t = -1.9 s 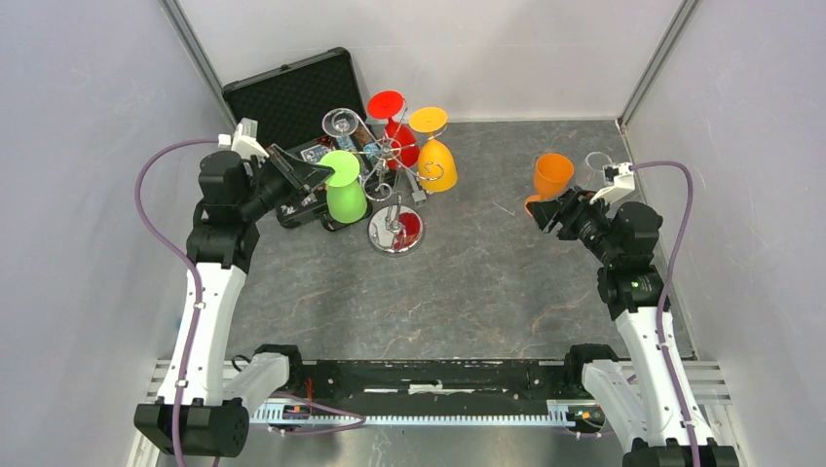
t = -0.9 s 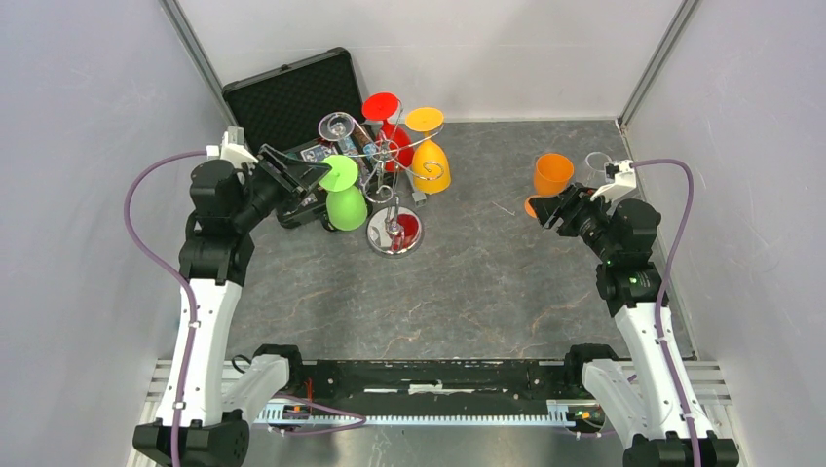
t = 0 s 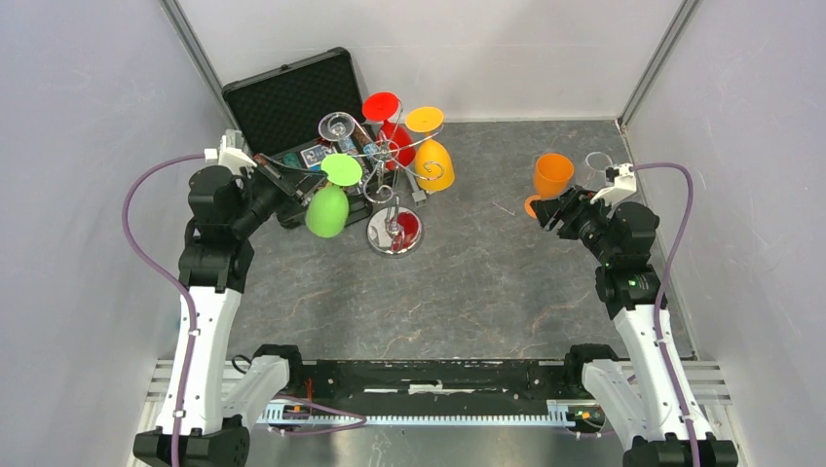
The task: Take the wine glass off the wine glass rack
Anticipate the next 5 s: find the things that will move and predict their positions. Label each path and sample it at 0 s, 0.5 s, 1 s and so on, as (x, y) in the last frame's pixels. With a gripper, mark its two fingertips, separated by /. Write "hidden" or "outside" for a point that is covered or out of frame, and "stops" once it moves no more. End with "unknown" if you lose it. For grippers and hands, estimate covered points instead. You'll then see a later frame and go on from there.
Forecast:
green plastic wine glass: (332, 199) (335, 199) (333, 199) (325, 183) (321, 178) (336, 173) (346, 173) (346, 186) (338, 207) (359, 231) (403, 232)
robot's left gripper: (324, 173)/(324, 173) (325, 167)/(326, 165) (331, 166)/(332, 165) (321, 166)/(321, 166) (313, 157)/(313, 157) (329, 151)/(329, 151) (338, 165)/(338, 165) (344, 174)/(344, 174) (332, 199)/(332, 199) (347, 225)/(347, 225) (376, 223)/(376, 223)
robot's right gripper: (534, 201)/(553, 204) (534, 202)/(554, 204) (534, 202)/(554, 205) (535, 202)/(555, 205) (533, 203)/(554, 206) (530, 204)/(553, 206) (528, 204)/(551, 206) (527, 204)/(550, 206) (520, 207)/(541, 206) (508, 221)/(527, 217) (493, 231)/(506, 225)

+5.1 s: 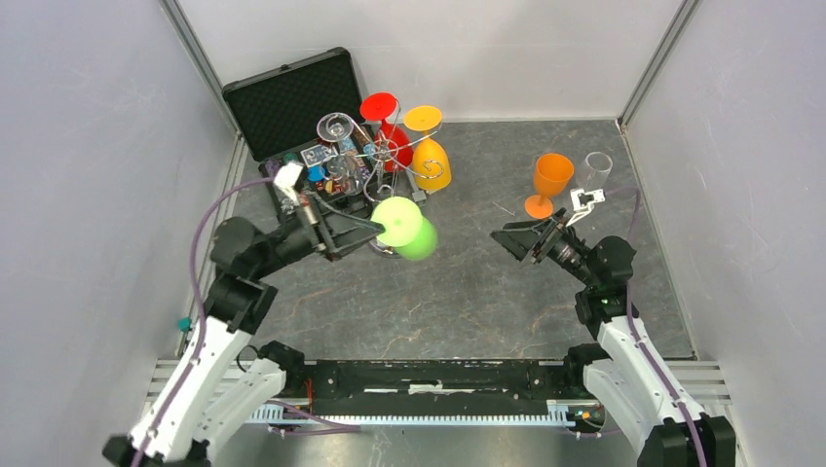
green plastic wine glass: (408, 232) (456, 216) (465, 191) (465, 181) (456, 179) (458, 187) (470, 179) (521, 126) (523, 153) (507, 179) (504, 185)
robot's left gripper: (385, 225)/(385, 225) (430, 205)/(430, 205) (433, 182)/(433, 182) (424, 179)/(424, 179) (411, 179)/(411, 179) (413, 182)/(413, 182) (419, 182)/(406, 174) (430, 194)/(406, 182) (392, 182)/(407, 187) (336, 188)/(369, 190) (321, 193)/(356, 195)
robot's right gripper: (492, 232)/(504, 225) (507, 234)/(512, 218) (508, 236)/(499, 218) (507, 227)/(494, 210) (506, 226)/(504, 202) (492, 205)/(484, 193) (497, 199)/(497, 199) (529, 162)/(529, 162) (526, 152)/(526, 152) (504, 199)/(504, 199) (495, 189)/(495, 189)

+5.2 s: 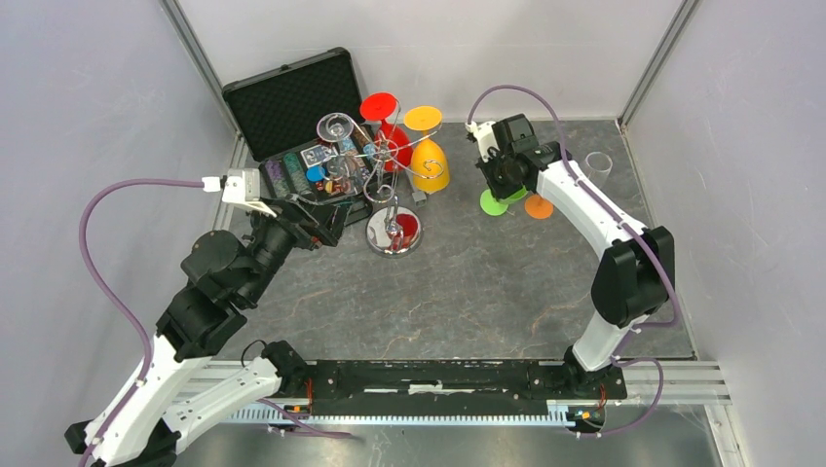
robot's left gripper: (318, 194)/(352, 195) (317, 194)/(352, 195) (317, 194)/(352, 194) (330, 183)/(367, 181) (306, 130)/(342, 116) (298, 131)/(321, 117) (317, 134)/(328, 121) (325, 130)/(329, 124) (326, 128)/(327, 126) (321, 127)/(322, 126) (321, 122)/(321, 122)
robot's right gripper: (497, 193)/(497, 193) (496, 196)/(500, 194) (492, 181)/(504, 173) (492, 172)/(516, 160) (493, 188)/(517, 179) (485, 195)/(504, 187) (483, 199)/(501, 191) stops

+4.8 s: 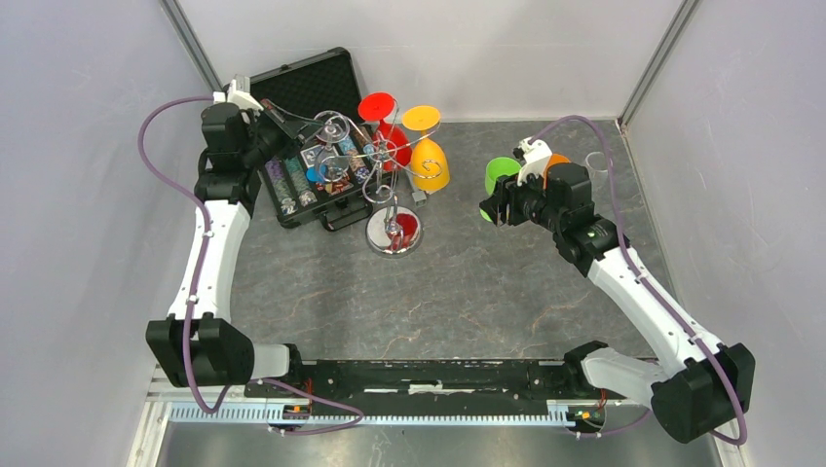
clear wine glass: (332, 152) (330, 148) (332, 143) (336, 142) (340, 148) (332, 155) (334, 178) (352, 212) (370, 247) (392, 247) (415, 244)
robot's left gripper: (321, 124)/(321, 124) (321, 120)/(321, 120) (320, 114)/(320, 114) (333, 111)/(333, 111) (345, 120)/(345, 120) (328, 127)/(328, 127) (298, 148)/(298, 148) (328, 221)/(328, 221) (358, 235)/(358, 235) (396, 247)/(396, 247) (398, 243)/(398, 243)
robot's right gripper: (482, 203)/(500, 195) (482, 204)/(499, 197) (481, 205)/(499, 197) (477, 205)/(498, 195) (476, 205)/(498, 195) (475, 208)/(501, 196) (469, 215)/(492, 200) (434, 255)/(443, 230) (397, 275)/(405, 240) (392, 269)/(398, 242) (396, 261)/(397, 256)

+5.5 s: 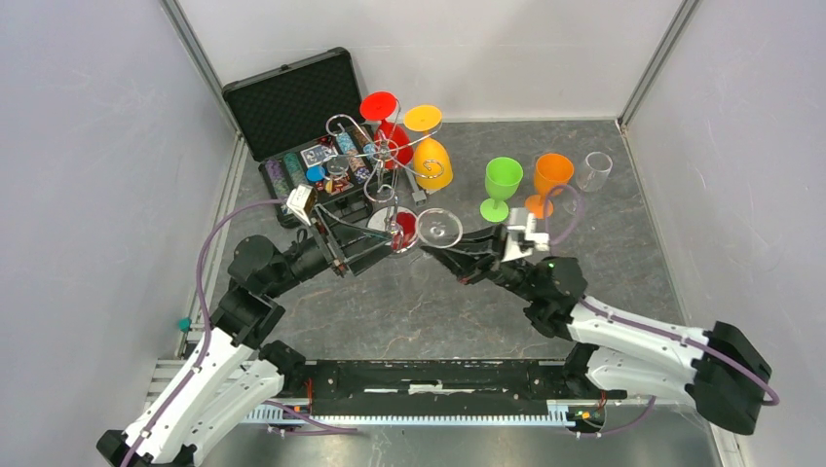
clear wine glass: (435, 241) (482, 226) (482, 224) (481, 223) (481, 223) (481, 223) (481, 224) (480, 224) (471, 216) (468, 218) (473, 228)
robot's left gripper: (392, 246)/(392, 234) (408, 251)/(408, 239) (433, 259)/(431, 253) (436, 254)/(434, 249) (443, 250)/(444, 246) (445, 245)/(444, 244) (444, 242)/(444, 242) (447, 239)/(447, 240) (447, 233)/(447, 233) (445, 225)/(445, 225) (473, 229)/(473, 229)
robot's right gripper: (422, 239)/(422, 239) (505, 200)/(505, 200) (509, 196)/(509, 196) (515, 195)/(515, 195) (513, 197)/(513, 197) (517, 199)/(517, 199) (518, 200)/(518, 200) (518, 201)/(518, 201) (514, 203)/(513, 202) (490, 229)/(507, 232) (546, 223)/(572, 230)

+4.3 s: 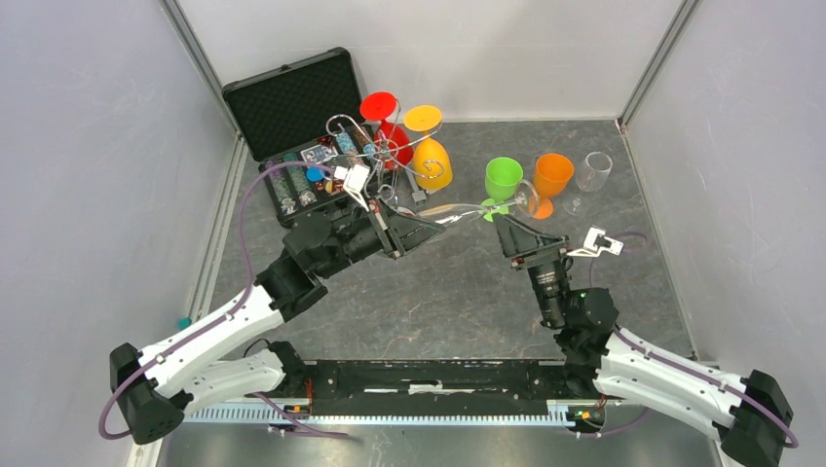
clear wine glass: (467, 213) (470, 224) (484, 228) (496, 228) (497, 227) (503, 227) stops
robot's left gripper: (443, 225)/(443, 225) (450, 233)/(450, 233) (489, 234)/(489, 234) (494, 242)/(494, 242) (496, 239)/(496, 239) (500, 231)/(505, 236) (505, 213)/(523, 228) (512, 204)/(535, 222) (460, 158)/(497, 183) (336, 102)/(369, 93) (351, 91)/(370, 79)
robot's right gripper: (494, 214)/(502, 214) (516, 232)/(539, 237) (564, 228)/(592, 236) (587, 230)/(617, 240) (587, 230)/(616, 240) (587, 230)/(616, 241) (587, 231)/(616, 241) (586, 231)/(616, 241) (563, 227)/(599, 234) (537, 225)/(569, 227) (528, 224)/(558, 226)

